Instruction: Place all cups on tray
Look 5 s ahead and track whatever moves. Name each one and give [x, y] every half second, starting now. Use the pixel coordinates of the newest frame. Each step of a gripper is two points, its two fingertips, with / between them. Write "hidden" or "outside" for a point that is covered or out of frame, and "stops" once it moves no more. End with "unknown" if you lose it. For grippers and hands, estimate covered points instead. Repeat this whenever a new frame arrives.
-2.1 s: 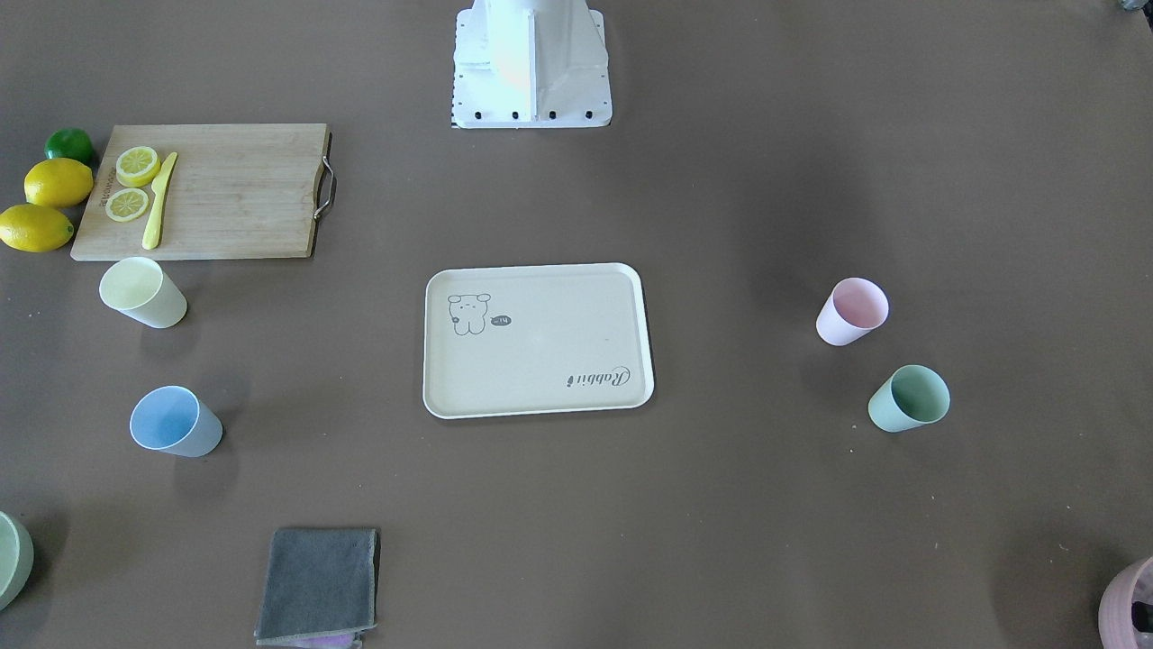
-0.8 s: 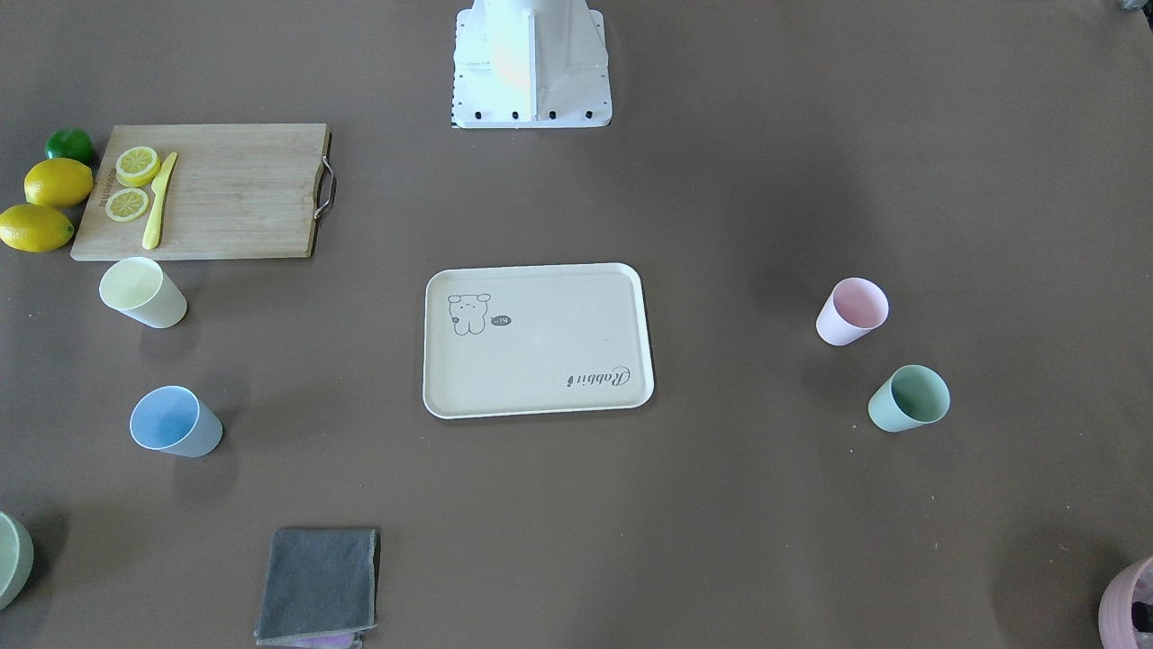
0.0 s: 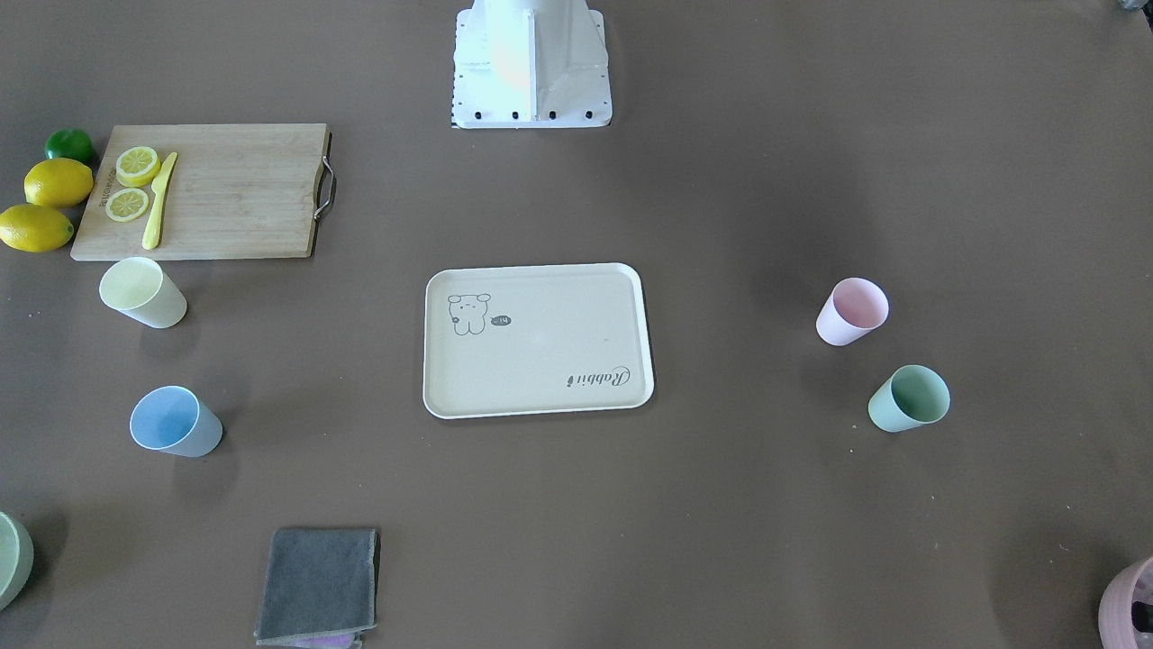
green cup: [908, 398] [908, 398] [908, 398] [908, 398] [908, 398] [890, 395] [819, 384] [749, 372] [654, 353] [612, 352] [612, 359]
robot's left gripper: outside outside [1145, 380]/[1064, 351] [1027, 413]/[957, 393] [978, 413]/[936, 402] [949, 406]/[935, 402] [921, 411]/[919, 411] [804, 379]/[802, 379] [671, 348]/[669, 347] [641, 351]/[639, 351] [652, 352]/[630, 349]
robot's right gripper: outside outside outside [84, 342]/outside [109, 344]/[24, 350] [113, 347]/[30, 352] [117, 358]/[34, 362] [127, 401]/[56, 402] [137, 430]/[70, 432] [151, 429]/[85, 431] [163, 420]/[99, 422]

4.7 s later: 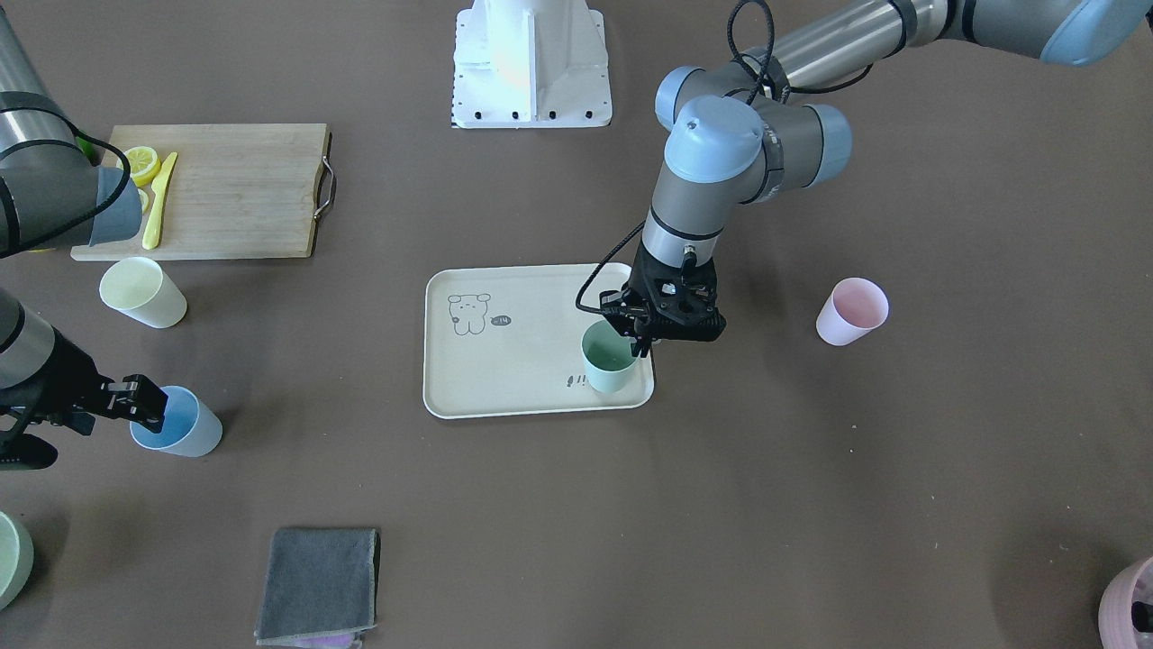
blue cup: [175, 420] [175, 420] [182, 420] [229, 406] [324, 372] [388, 356] [427, 355] [466, 354] [476, 353] stops
pink cup: [852, 310] [852, 310] [852, 310] [852, 310] [852, 310] [852, 310] [852, 310] [852, 310] [847, 306] [841, 300] [820, 290]
robot's left gripper: [643, 353]/[636, 353] [691, 350]/[634, 342] [781, 343]/[702, 330] [901, 329]/[820, 311] [972, 316]/[894, 301] [990, 319]/[914, 305] [977, 318]/[904, 305] [954, 318]/[886, 306] [922, 326]/[871, 318] [890, 315]/[882, 313] [857, 291]/[853, 290]
robot's right gripper: [158, 425]/[93, 428] [165, 415]/[105, 417] [157, 416]/[149, 416] [194, 409]/[192, 409] [283, 375]/[281, 374] [397, 341]/[395, 341] [457, 341]/[453, 341] [484, 339]/[439, 331] [440, 318]/[366, 308] [302, 316]/[222, 312] [230, 309]/[148, 307]

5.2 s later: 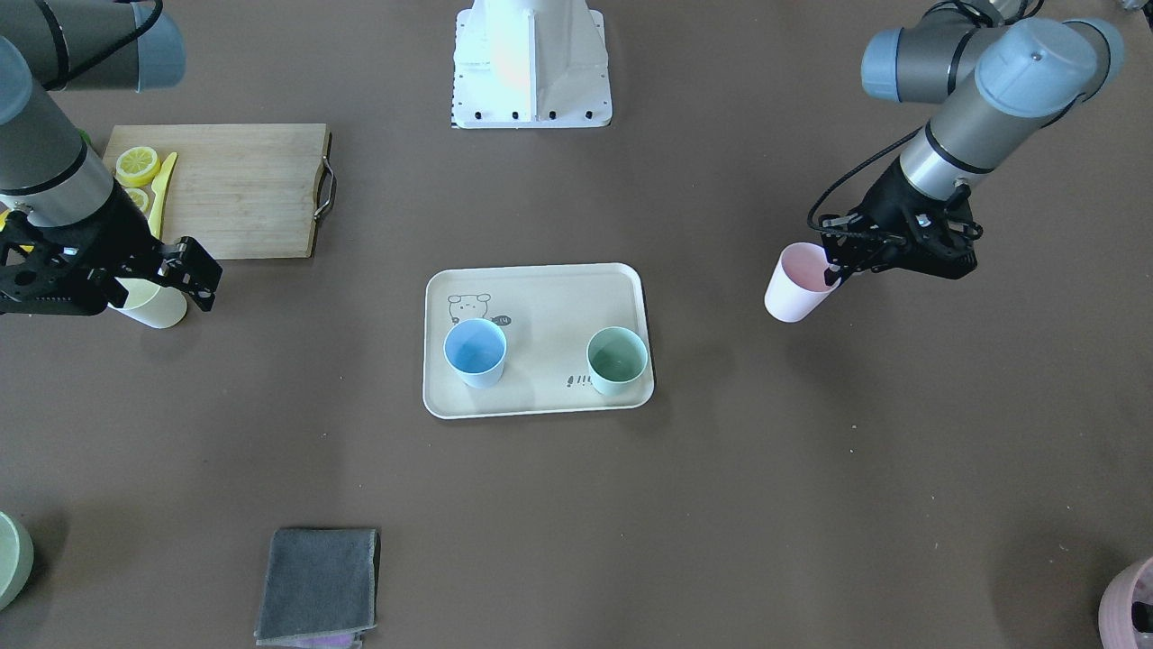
pink cup: [800, 283] [684, 274] [616, 281] [604, 293] stops
pale yellow cup: [142, 292] [142, 292] [142, 292] [142, 292] [142, 292] [144, 292] [170, 289] [262, 283] [394, 276] [431, 281] [459, 287]
robot's left gripper: [831, 282]/[828, 282] [698, 269]/[696, 268] [640, 281]/[637, 281] [633, 275]/[604, 272] [660, 267]/[593, 256] [663, 267]/[595, 256] [670, 261]/[600, 250] [751, 264]/[679, 248] [845, 278]/[772, 261] [886, 287]/[810, 269] [976, 296]/[897, 275]
robot's right gripper: [208, 304]/[127, 302] [162, 285]/[85, 286] [114, 273]/[36, 277] [95, 264]/[18, 266] [118, 286]/[52, 287] [138, 292]/[99, 292] [138, 283]/[135, 283] [229, 291]/[227, 291] [374, 273]/[372, 273] [443, 277]/[440, 276] [476, 280]/[430, 276]

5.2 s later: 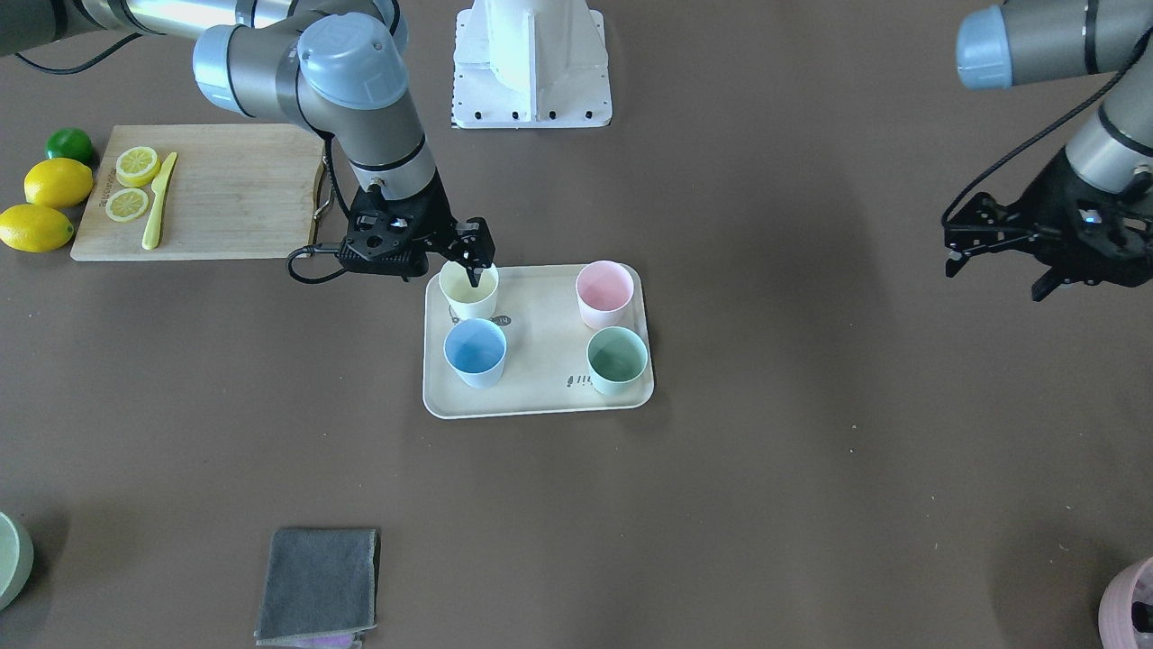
robot's left gripper: [1030, 294]/[950, 273] outside/[1128, 235] outside outside outside outside outside stops
robot's right gripper: [471, 284]/[414, 279] [357, 320]/[283, 318] [93, 345]/outside outside outside outside stops

